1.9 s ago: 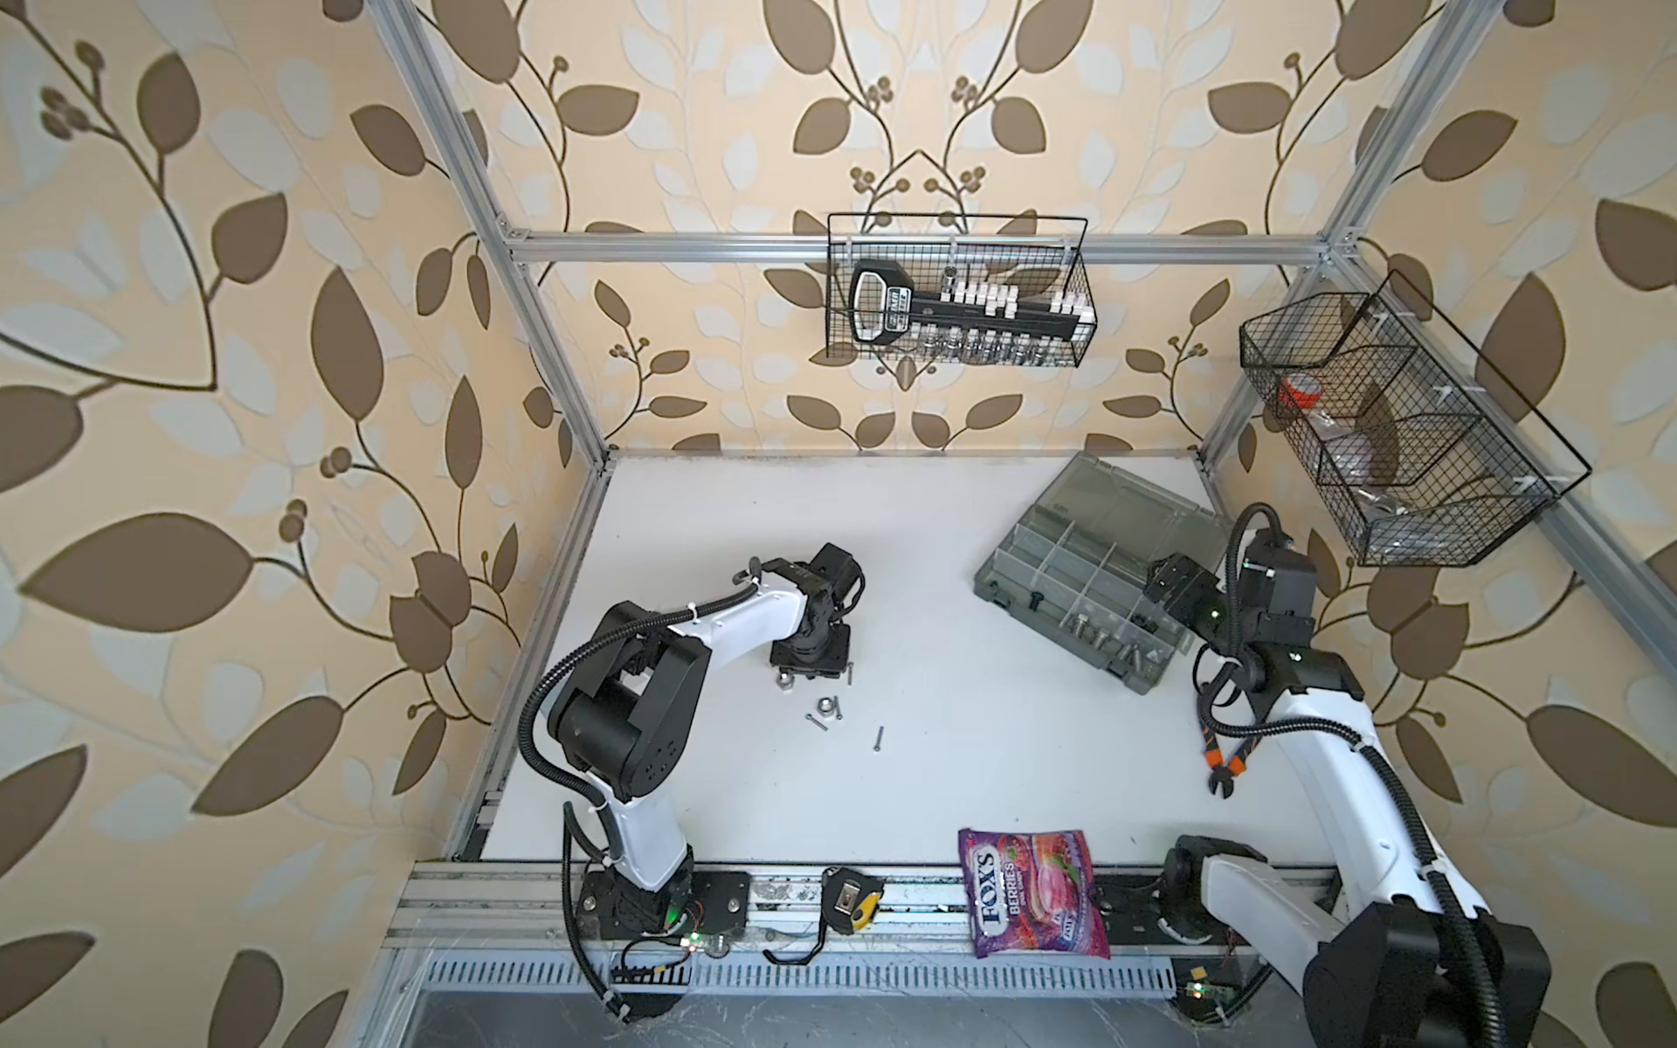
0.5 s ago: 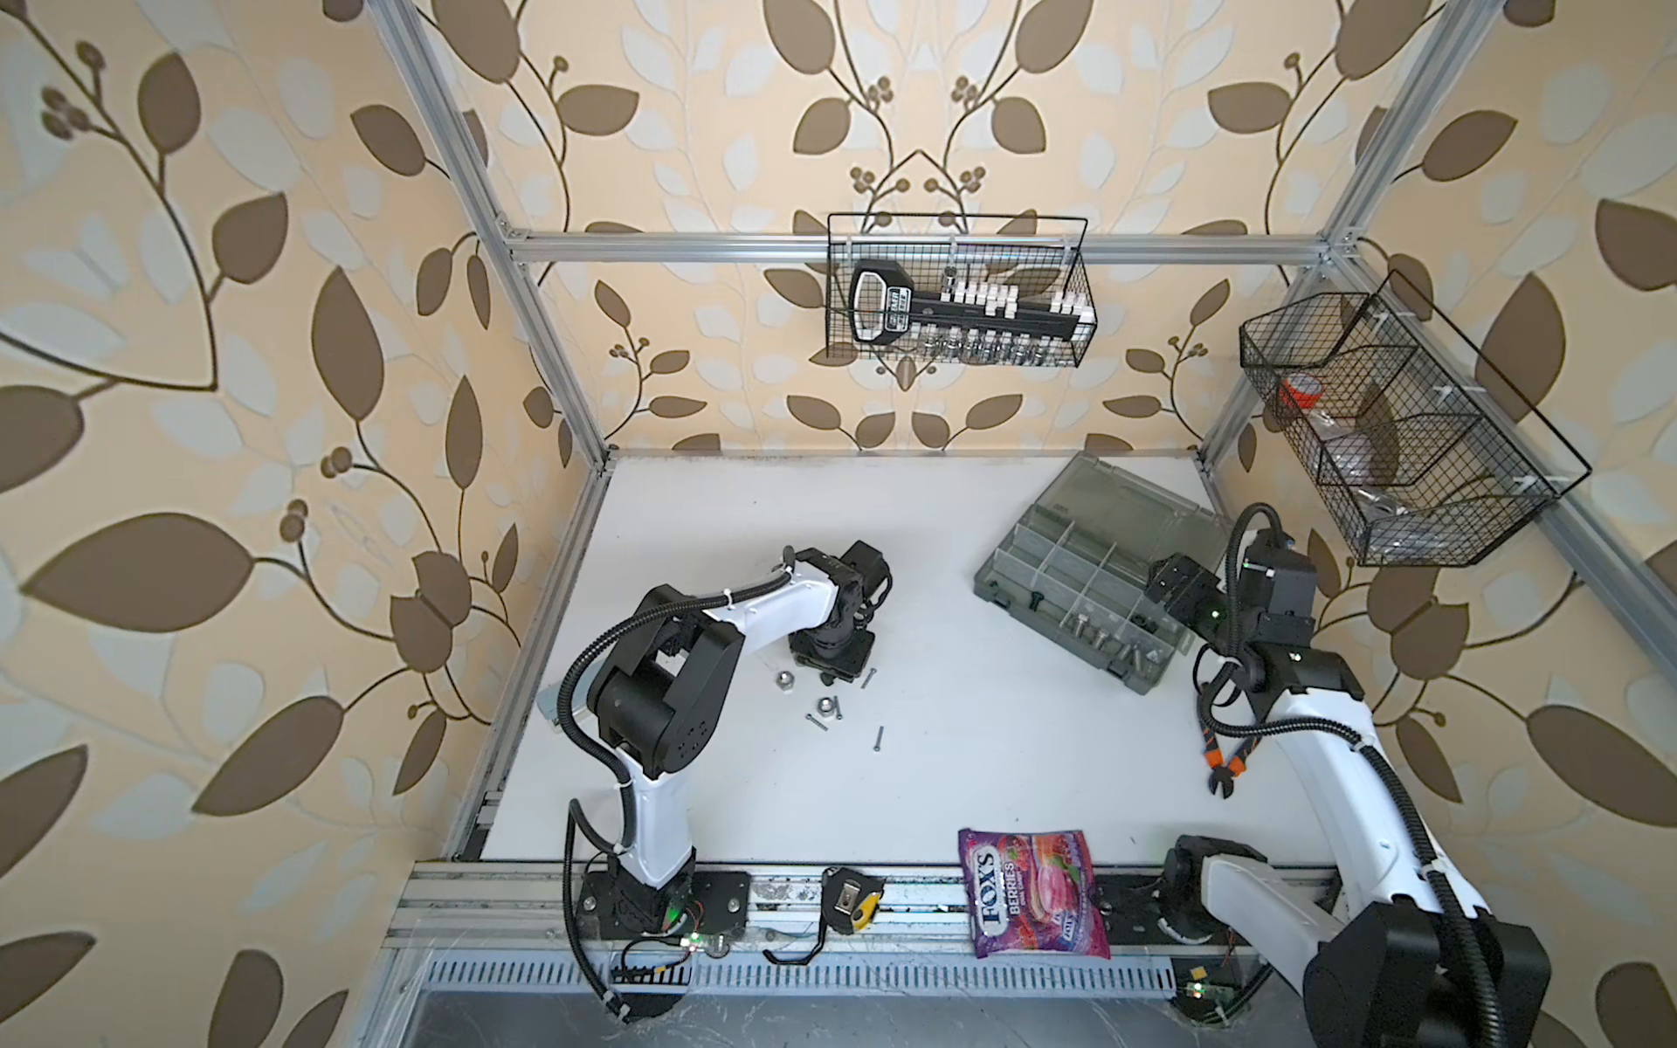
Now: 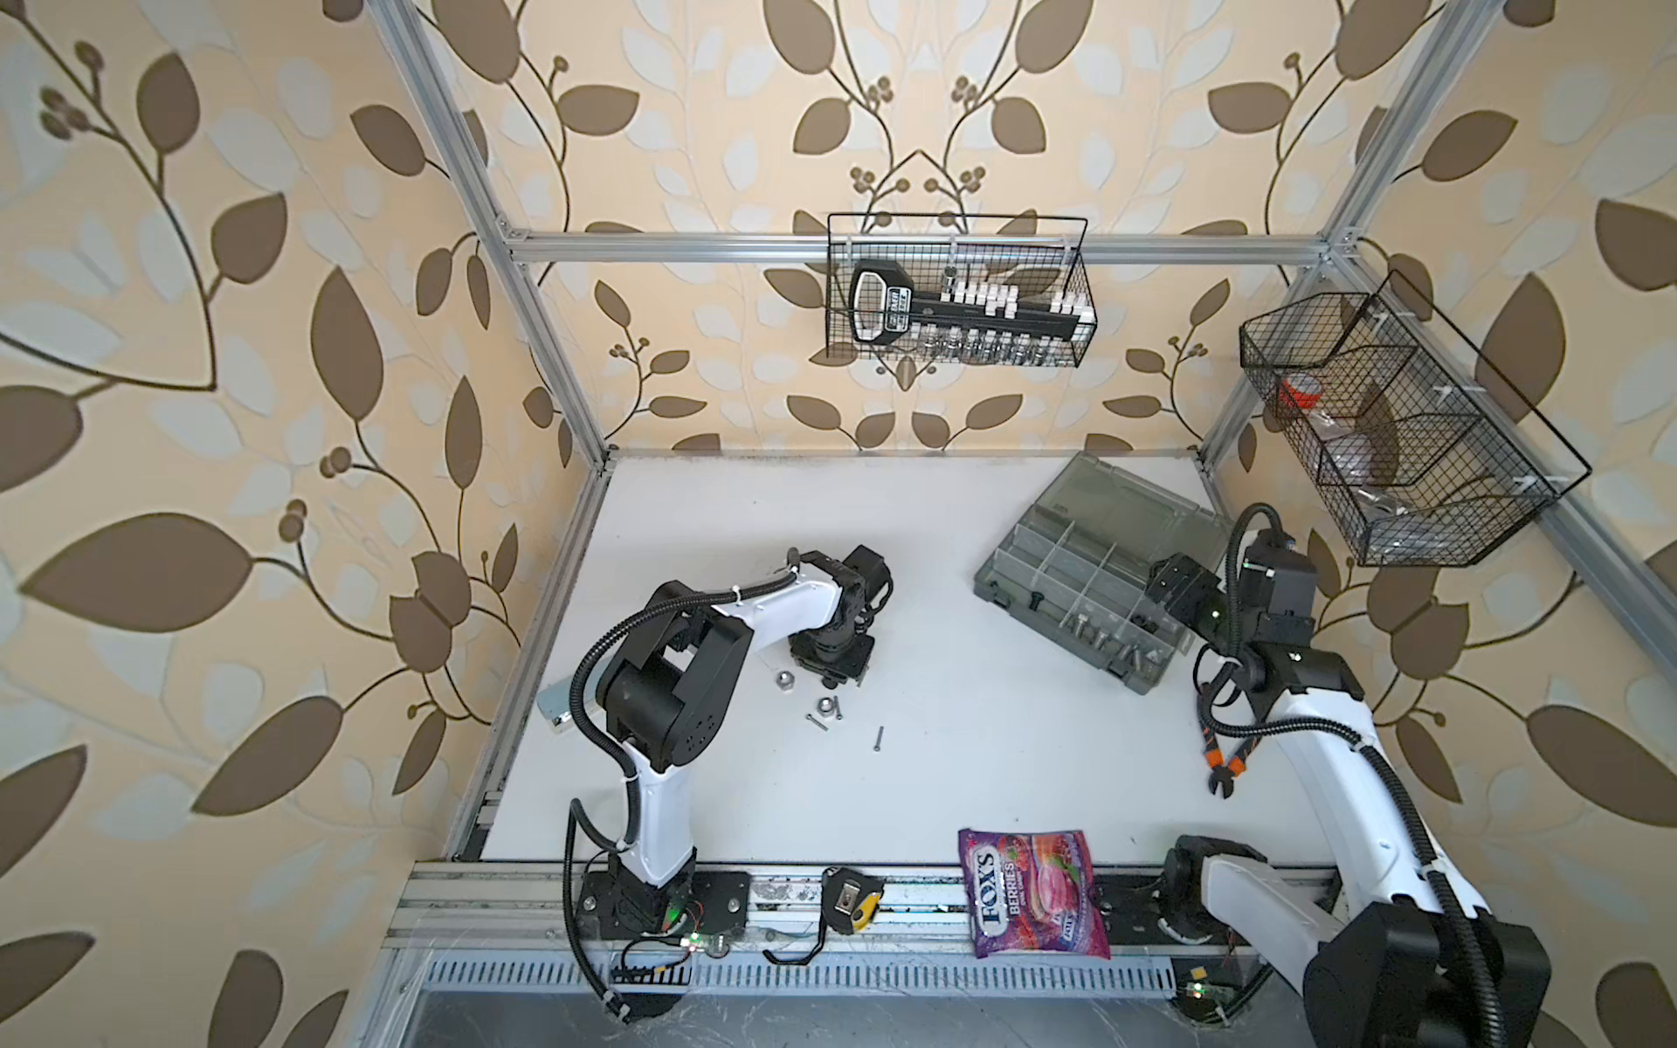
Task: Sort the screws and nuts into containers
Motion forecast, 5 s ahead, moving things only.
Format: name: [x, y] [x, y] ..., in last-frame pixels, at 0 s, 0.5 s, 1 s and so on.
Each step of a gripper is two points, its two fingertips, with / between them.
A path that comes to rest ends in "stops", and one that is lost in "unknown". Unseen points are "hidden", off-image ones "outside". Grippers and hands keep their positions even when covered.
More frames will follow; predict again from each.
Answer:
black bolt: [831, 681] [831, 681] [861, 653] hidden hidden hidden hidden hidden hidden hidden hidden
robot's left gripper: [830, 673]/[843, 679] [834, 674]/[840, 677] [857, 650]/[863, 653] [969, 582]/[975, 584] [1018, 565]/[1025, 567] [1026, 570]/[1038, 573] [1014, 565]/[1035, 569] [873, 524]/[917, 524] [794, 592]/[833, 608] [792, 607]/[823, 629] [794, 614]/[821, 638]

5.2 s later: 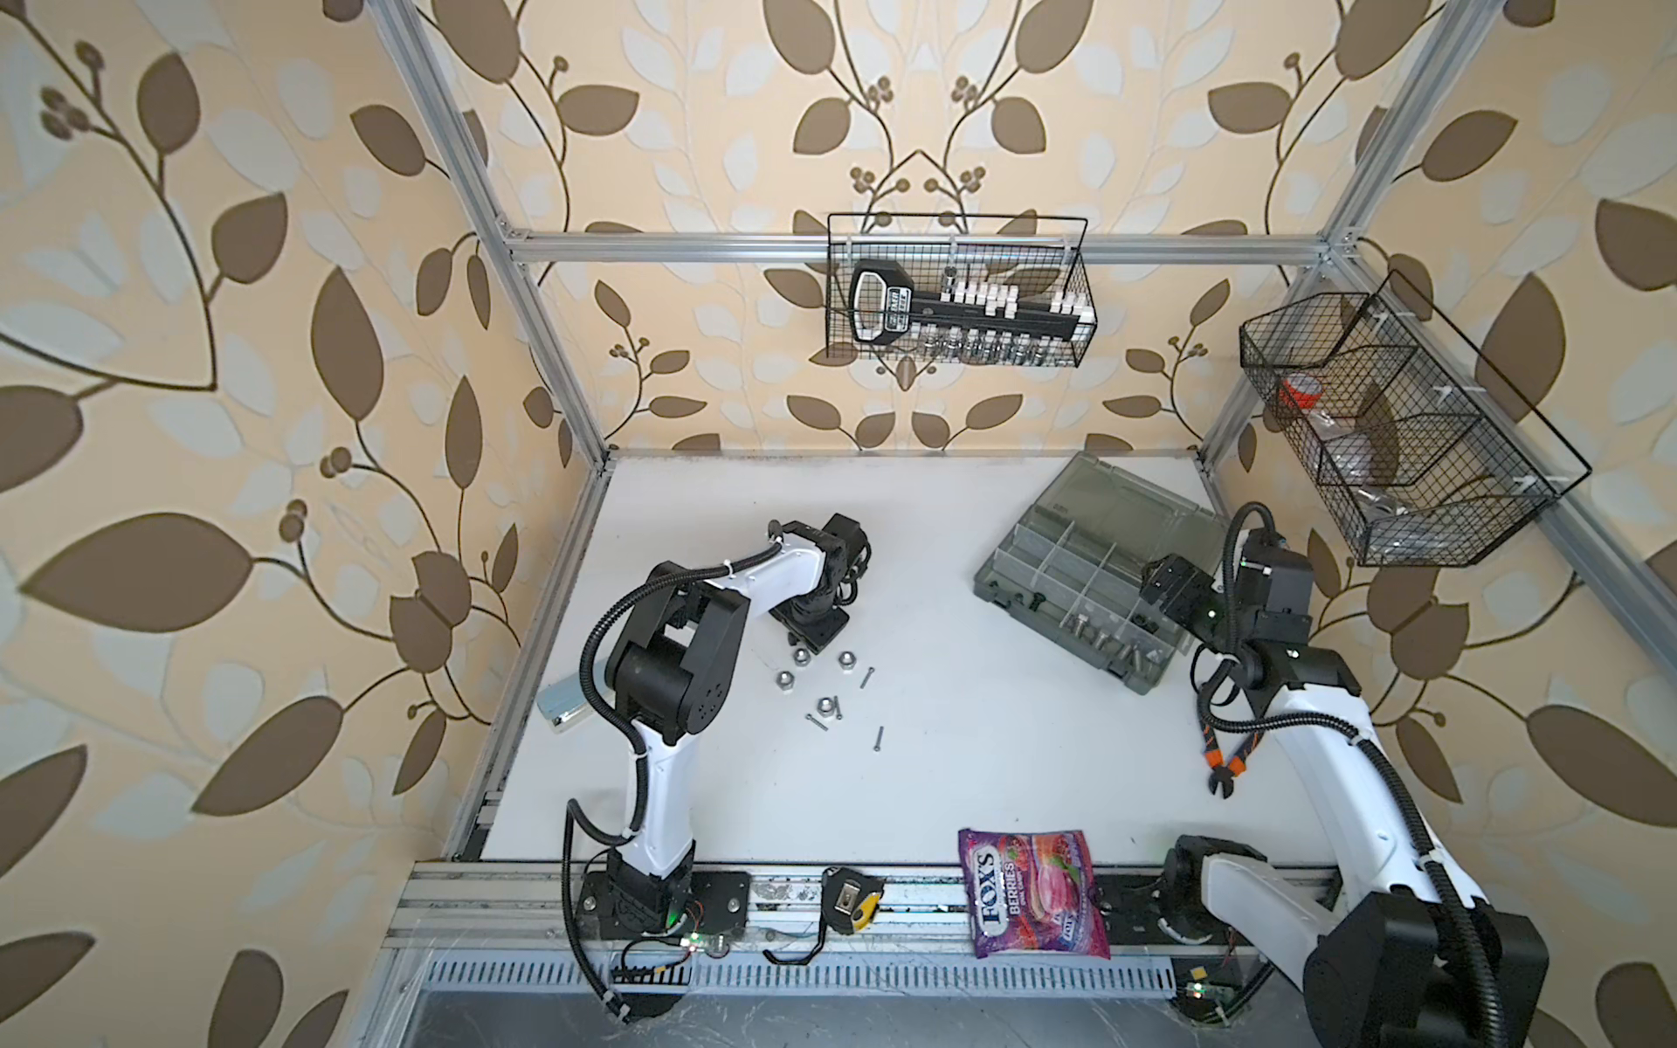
robot's left gripper: [794, 624]/[818, 647] [783, 621]/[801, 635] [790, 629]/[794, 632] [802, 626]/[808, 630] [935, 571]/[940, 573] [1021, 564]/[1026, 565] [1034, 564]/[1040, 565] [1048, 587]/[1055, 588] [1047, 583]/[1067, 587] [974, 546]/[1019, 552] [791, 568]/[851, 549]
robot's right gripper: [1147, 568]/[1202, 607] [1147, 568]/[1202, 607] [1149, 569]/[1205, 608] [1150, 569]/[1206, 608] [1150, 569]/[1206, 608] [1150, 568]/[1206, 607] [1150, 568]/[1205, 607] [1149, 568]/[1205, 607] [1149, 568]/[1204, 607] [1127, 567]/[1184, 600] [1018, 587]/[1076, 595]

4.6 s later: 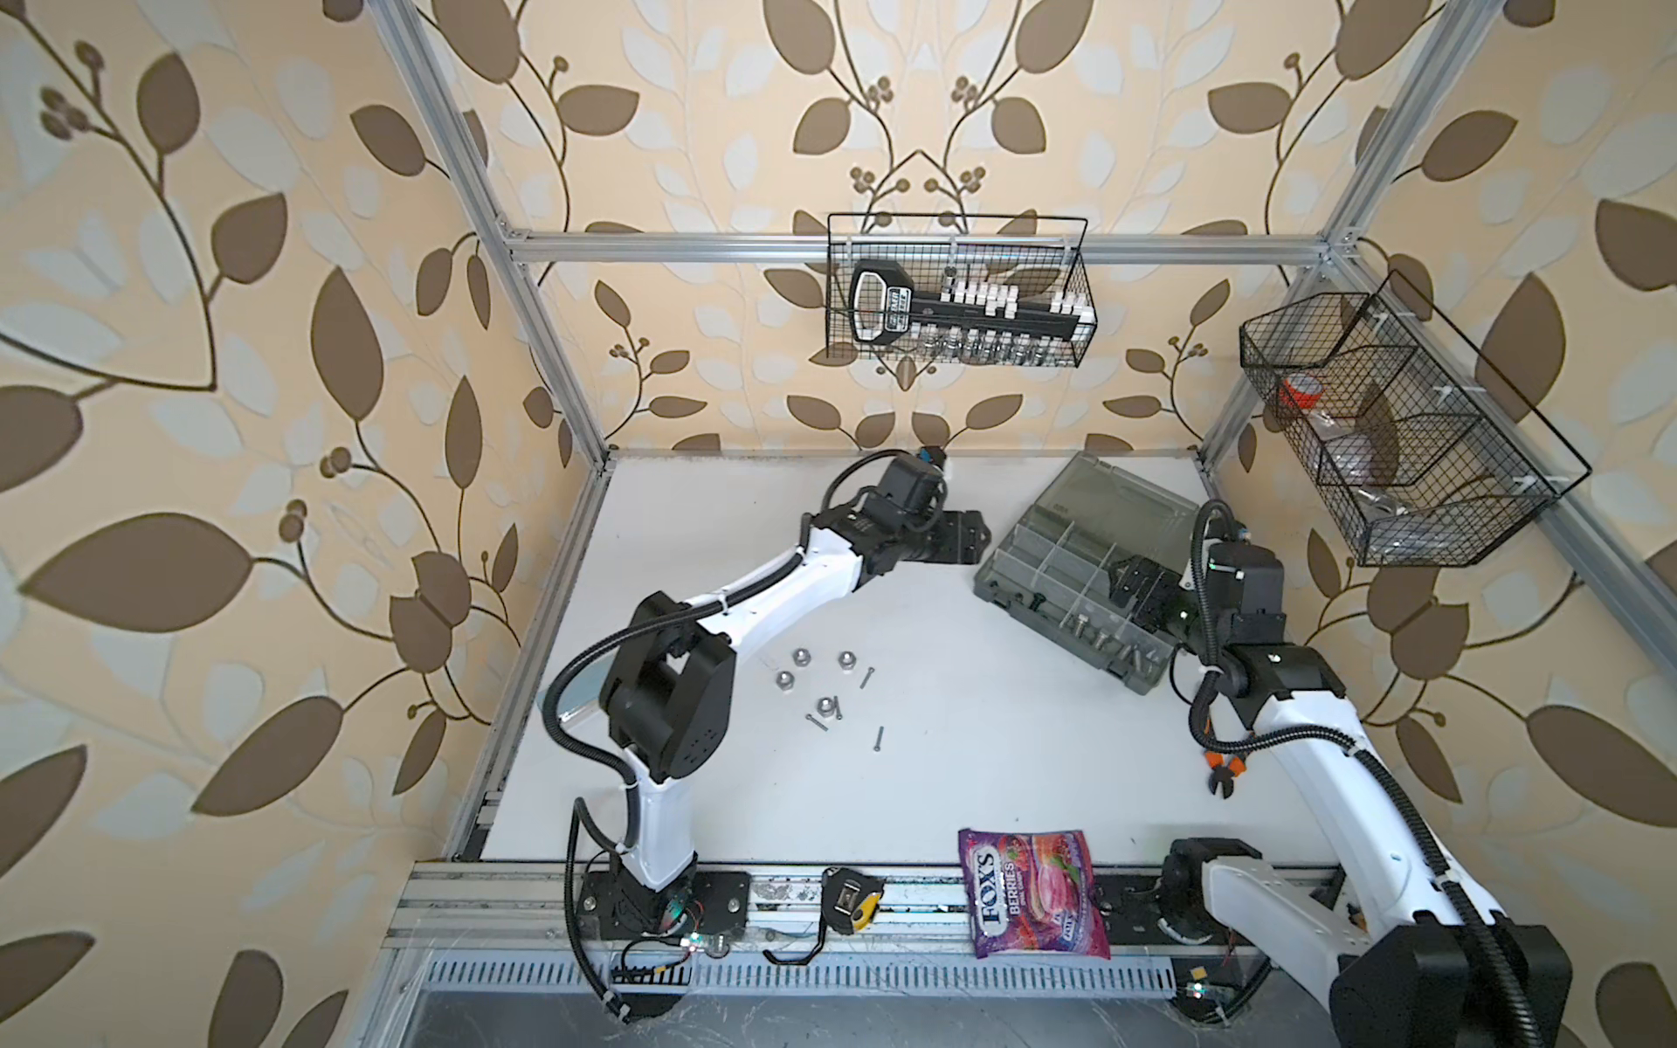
robot's left gripper: [938, 534]/[988, 535] [771, 574]/[832, 552] [690, 637]/[751, 600] [687, 665]/[745, 625] [693, 666]/[750, 627] stops
robot's right gripper: [1113, 567]/[1172, 596] [988, 597]/[1042, 600] [883, 647]/[919, 639] [849, 675]/[883, 662] [851, 682]/[884, 668] [855, 680]/[883, 669] [867, 681]/[881, 676] [878, 686]/[888, 682] [881, 685]/[883, 685] [887, 691]/[889, 690] [913, 671]/[915, 671]

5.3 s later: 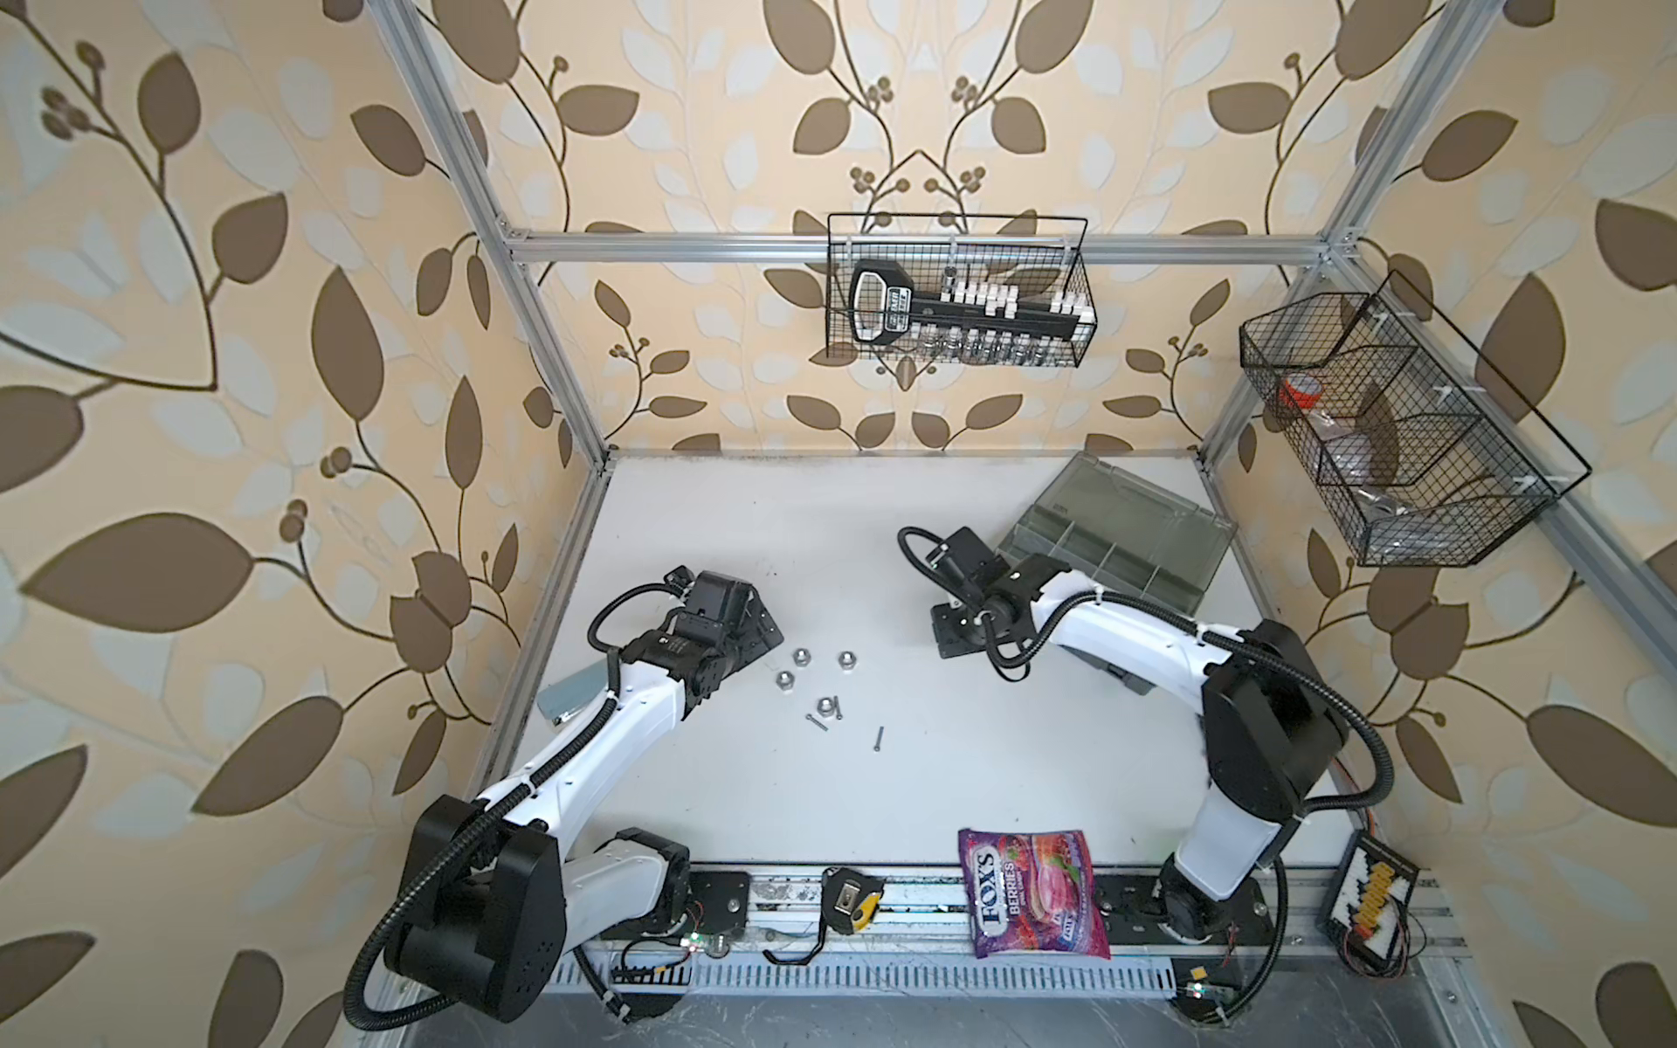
robot's right gripper: [953, 637]/[956, 637] [1086, 593]/[1088, 594] [1109, 589]/[1112, 590] [1113, 591]/[1115, 592] [1108, 585]/[1124, 588] [979, 609]/[999, 607] [897, 731]/[920, 719] [872, 731]/[897, 718] [871, 740]/[896, 727] [880, 743]/[892, 735] [889, 742]/[891, 741]

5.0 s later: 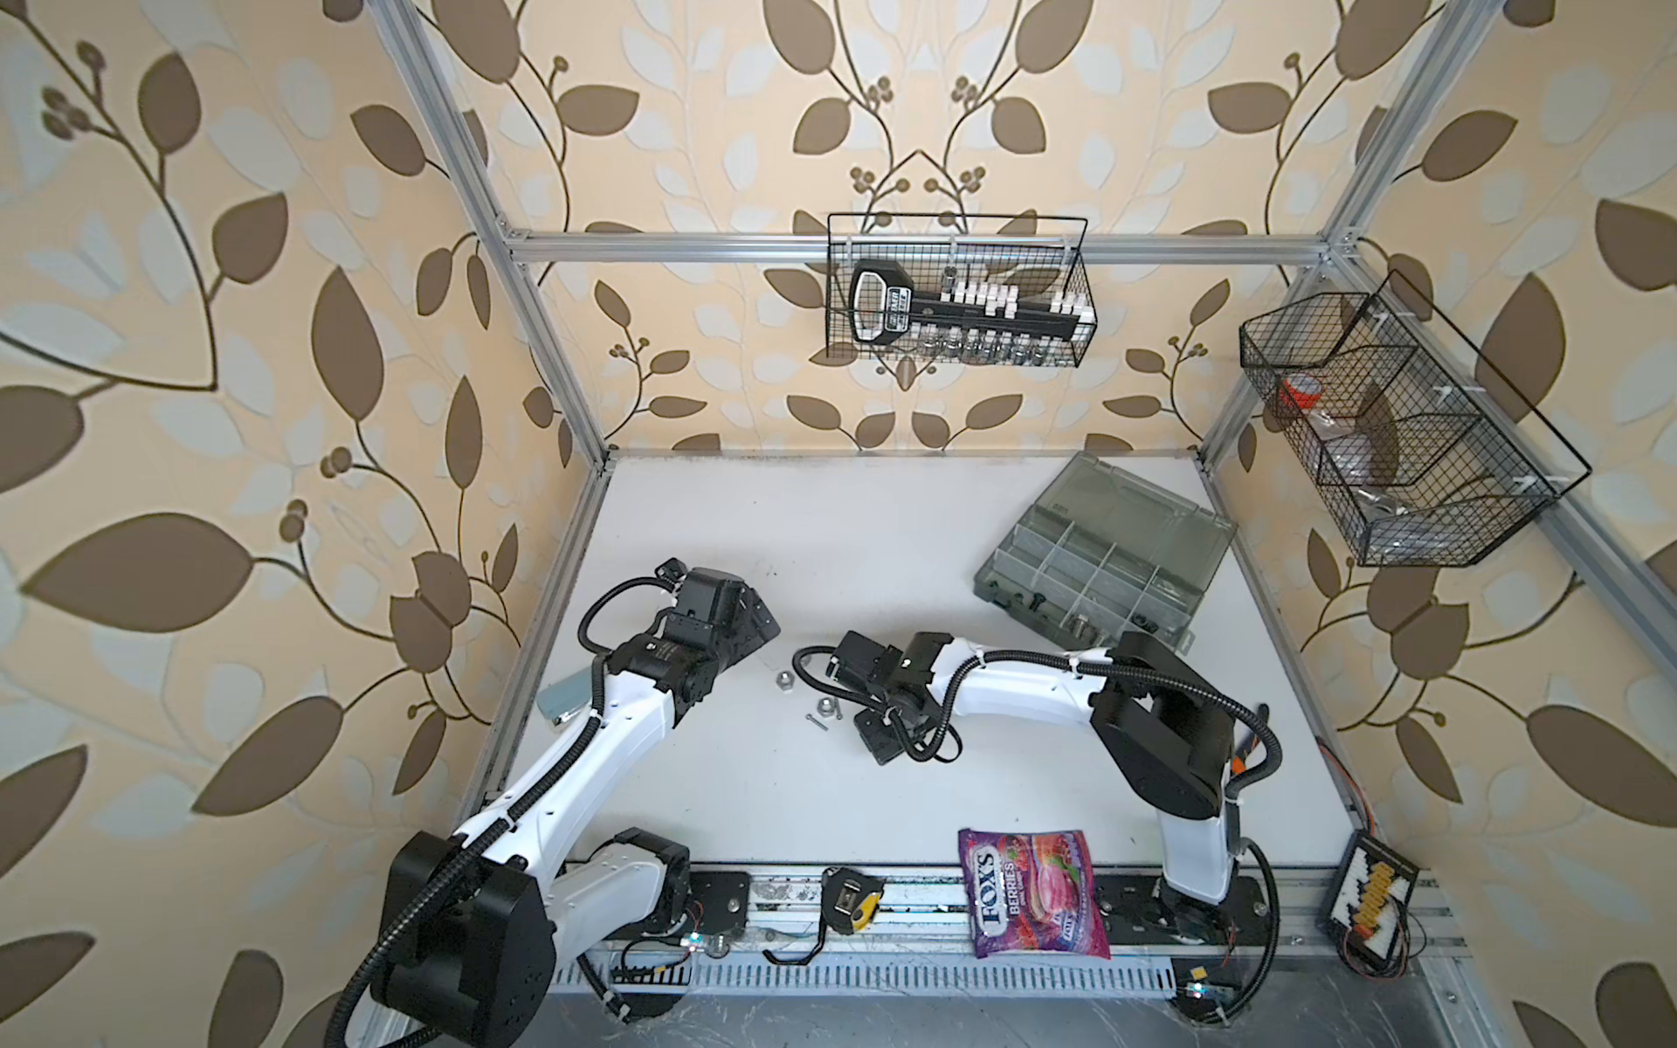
robot's right gripper: [889, 742]/[891, 741] [892, 740]/[894, 739] [939, 651]/[942, 650] [1089, 571]/[1091, 571] [1113, 575]/[1115, 575] [1111, 587]/[1117, 588] [1103, 584]/[1120, 587] [1002, 591]/[1020, 590] [859, 709]/[875, 698] [834, 720]/[853, 707] [830, 722]/[848, 708]

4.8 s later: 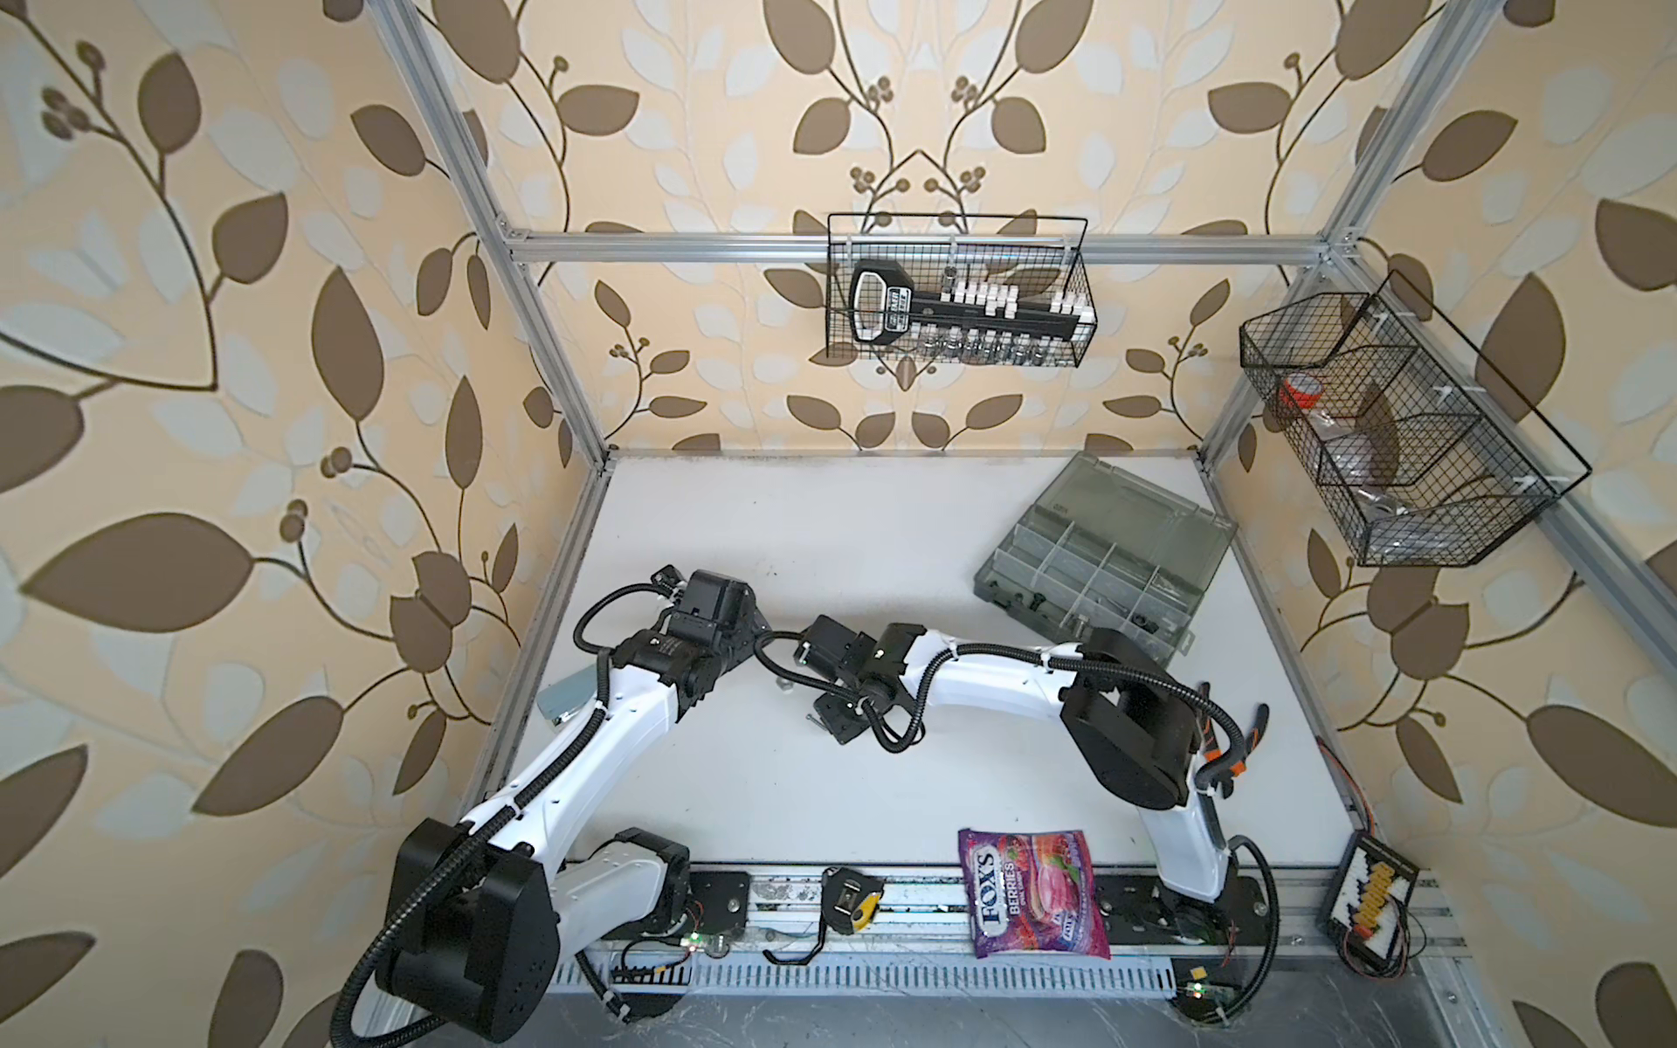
robot's right gripper: [834, 724]/[852, 710] [832, 720]/[849, 707] [838, 709]/[849, 702] [841, 704]/[843, 703] [871, 706]/[872, 705] [927, 638]/[929, 638] [1064, 575]/[1067, 575] [1115, 576]/[1117, 576] stops

